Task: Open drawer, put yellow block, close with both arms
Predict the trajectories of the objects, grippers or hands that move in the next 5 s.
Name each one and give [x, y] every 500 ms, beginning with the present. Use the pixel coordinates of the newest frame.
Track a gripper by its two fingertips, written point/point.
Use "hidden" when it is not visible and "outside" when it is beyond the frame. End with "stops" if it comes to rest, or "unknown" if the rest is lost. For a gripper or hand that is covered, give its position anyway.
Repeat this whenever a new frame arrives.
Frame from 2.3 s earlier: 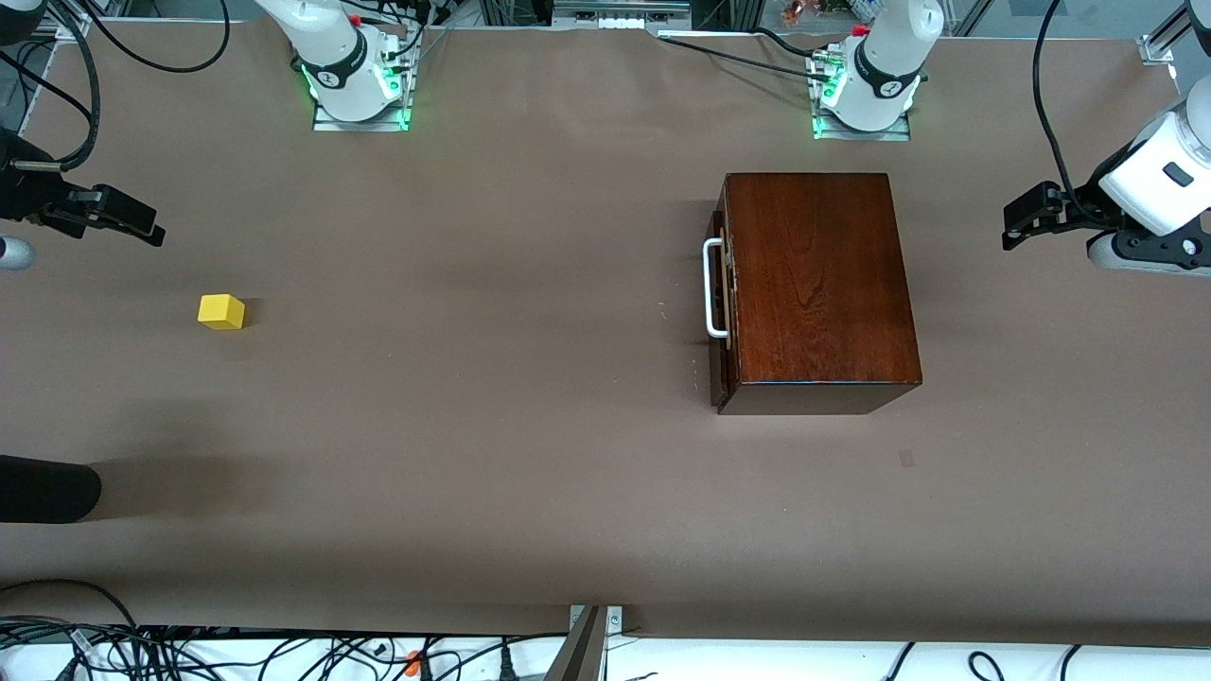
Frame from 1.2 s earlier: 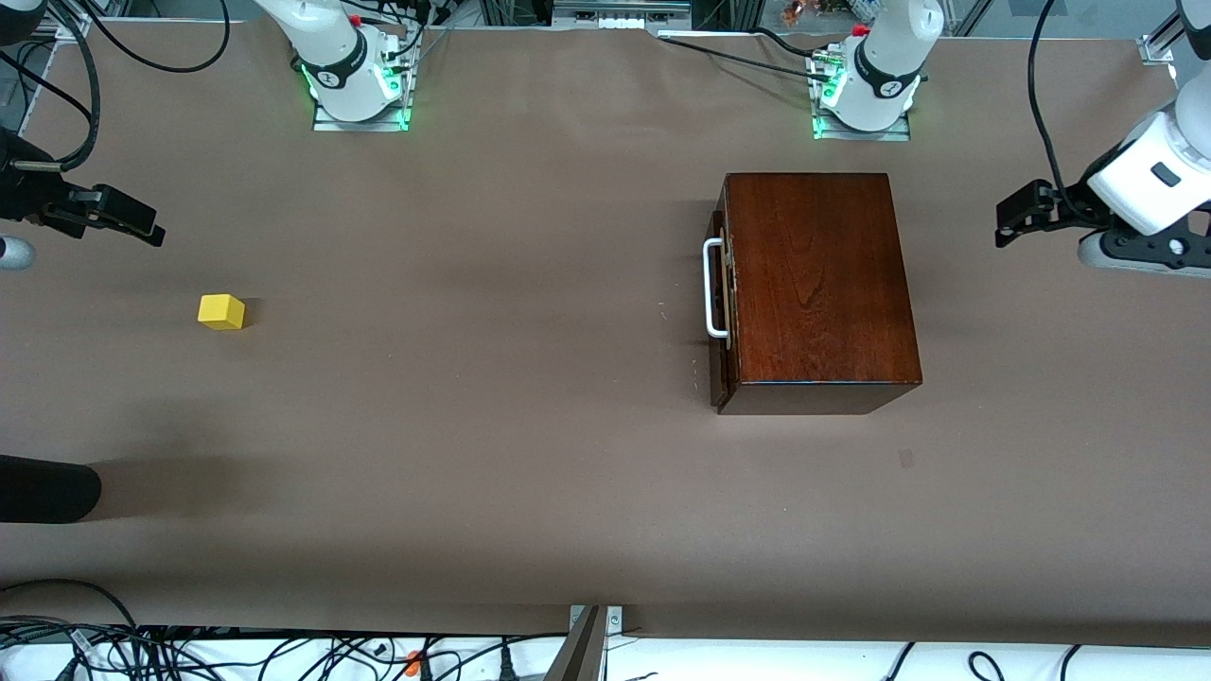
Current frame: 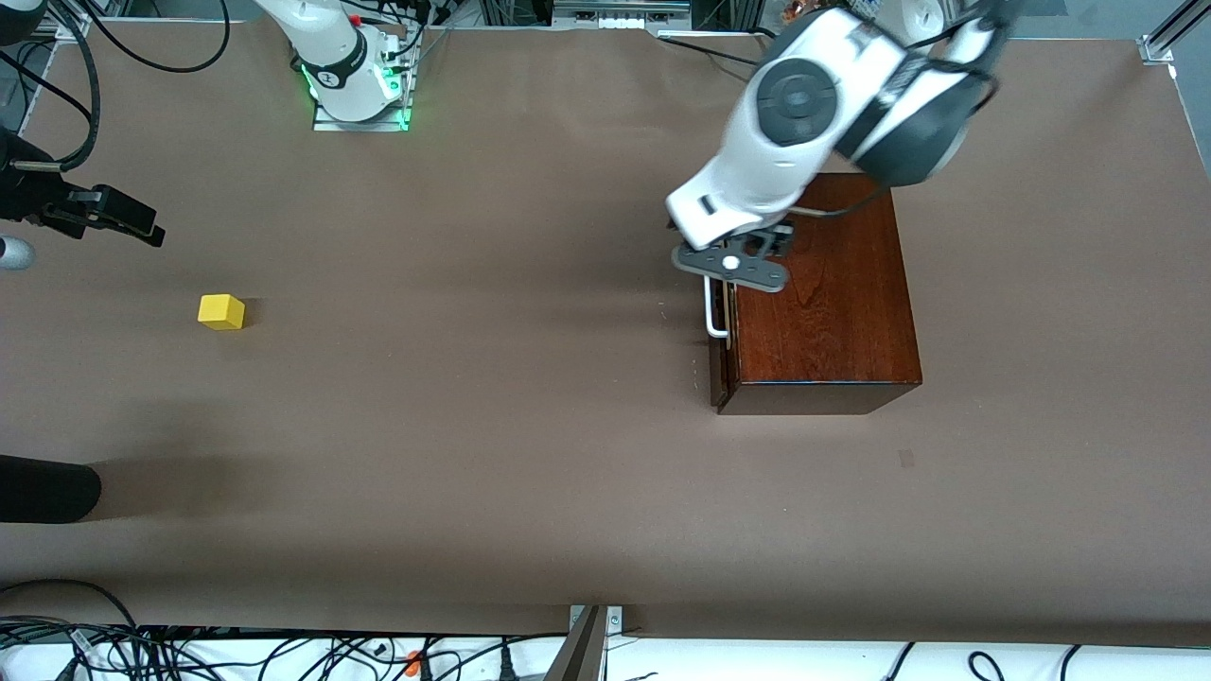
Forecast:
wooden drawer with white handle: [793, 291] [793, 291] [793, 291] [793, 291] [787, 291] [768, 291] [751, 291] [744, 291] [734, 291] stops
robot's left gripper: [691, 237]/[753, 253] [654, 265]/[711, 269] [658, 274]/[712, 272] [659, 280]/[711, 278] [652, 282]/[703, 280] [642, 282]/[693, 281] [613, 283]/[665, 282] [603, 283]/[655, 282] [597, 283]/[649, 283] [599, 279]/[653, 278] [665, 263]/[728, 261]
robot's right gripper: [85, 231]/[157, 239] [84, 231]/[157, 239] [84, 231]/[156, 239] [84, 232]/[156, 239] [82, 232]/[154, 239] [27, 229]/[102, 232] outside/[30, 224] [3, 237]/[72, 239] [56, 262]/[120, 264] [134, 289]/[190, 287] [172, 305]/[223, 303]

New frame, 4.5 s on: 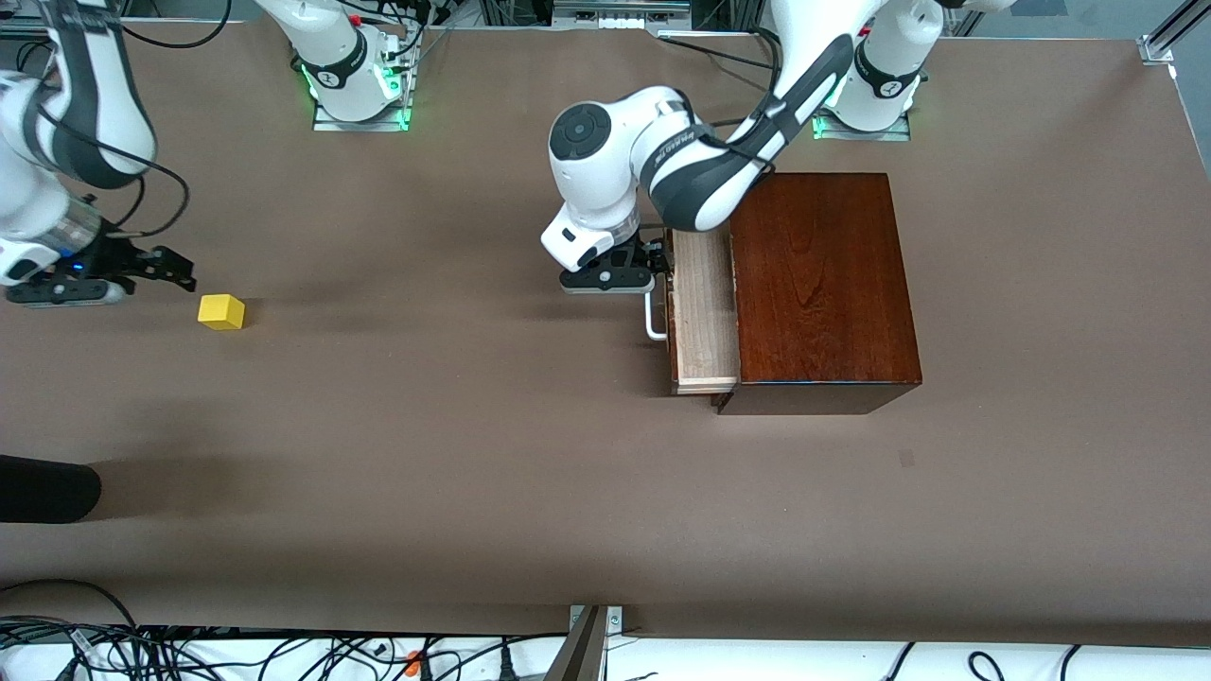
yellow block: [221, 312] [221, 312] [221, 312] [205, 315] [121, 291] [168, 259] [317, 227] [522, 200] [627, 204] [673, 233] [694, 255]
robot's left gripper: [599, 279]/[653, 278] [667, 264]/[730, 261] [810, 270]/[885, 269] [941, 254]/[1021, 260] [1015, 265]/[1094, 264] [1003, 248]/[1082, 249] stops
robot's right gripper: [135, 289]/[190, 287] [172, 305]/[223, 303] [188, 313]/[236, 311] [196, 321]/[224, 319] [111, 299]/[146, 295] [96, 252]/[136, 252] [306, 224]/[341, 241] [525, 190]/[546, 219] [655, 183]/[665, 214] [689, 219]/[694, 248] [690, 254]/[693, 283]

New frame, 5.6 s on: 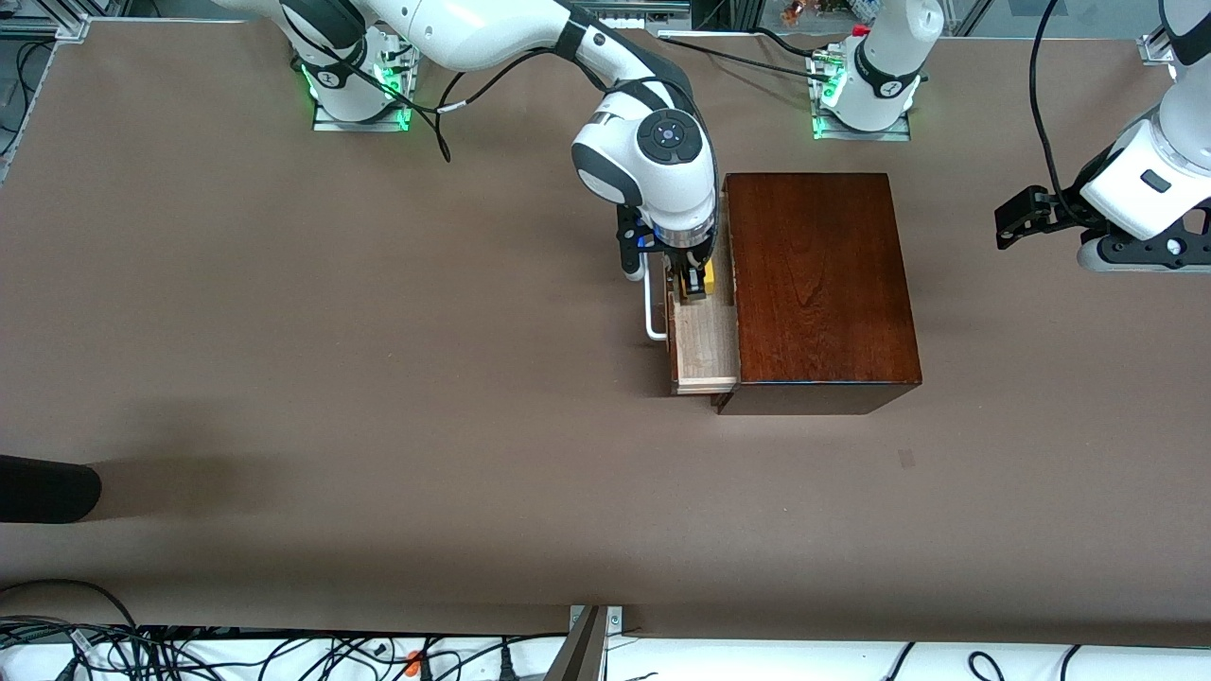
wooden drawer with white handle: [734, 291] [734, 291] [734, 291] [734, 291] [734, 291] [734, 291] [734, 291] [734, 291] [750, 291] [779, 291] [787, 291]
robot's left gripper: [1002, 241]/[1081, 242] [1002, 240]/[1081, 241] [957, 216]/[1035, 223] [819, 196]/[881, 226] [722, 189]/[760, 241] [648, 232]/[654, 289] [630, 260]/[621, 310] [639, 264]/[625, 311] [655, 262]/[642, 310] [682, 262]/[673, 313] [691, 265]/[683, 316]
robot's right gripper: [693, 264]/[697, 294] [680, 229]/[685, 281] [560, 194]/[583, 255] [340, 220]/[396, 267] [163, 222]/[231, 246] [66, 239]/[140, 245] [78, 241]/[153, 246] stops

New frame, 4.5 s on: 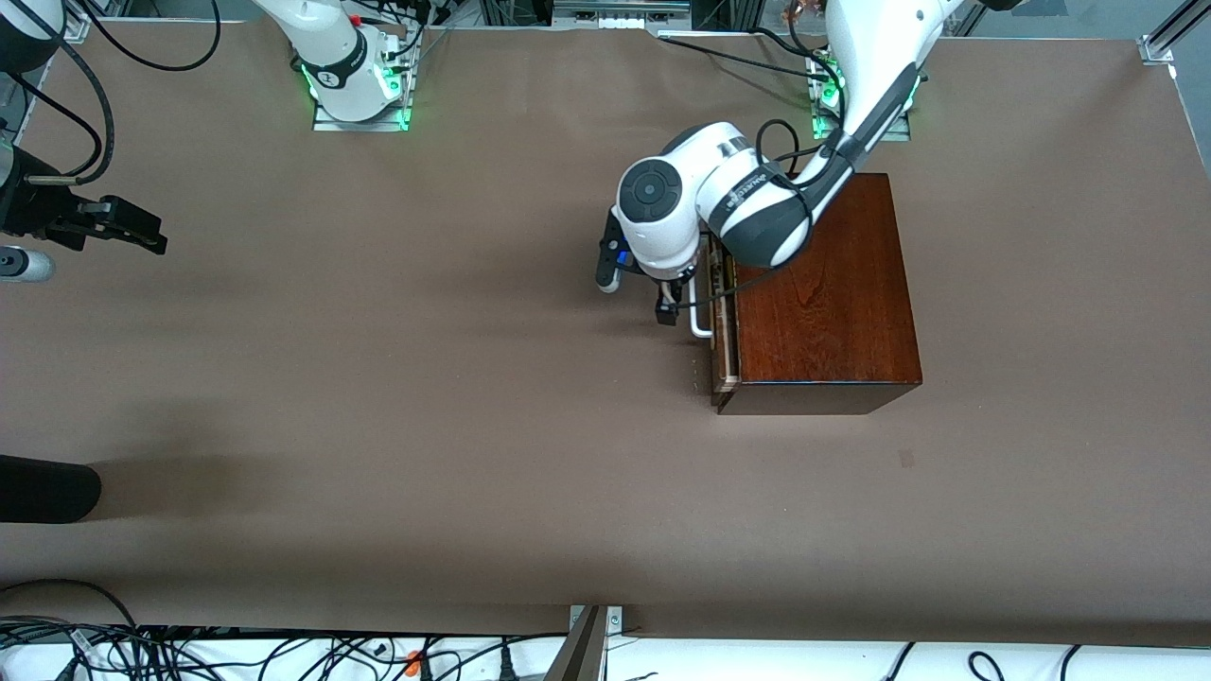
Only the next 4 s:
robot's left gripper: [682, 263]/[673, 313] [691, 265]/[683, 316] [698, 268]/[691, 320] [694, 249]/[697, 304] [771, 234]/[804, 291] [869, 249]/[921, 298] [954, 258]/[1034, 281] [1008, 249]/[1091, 251] [1001, 247]/[1082, 249]

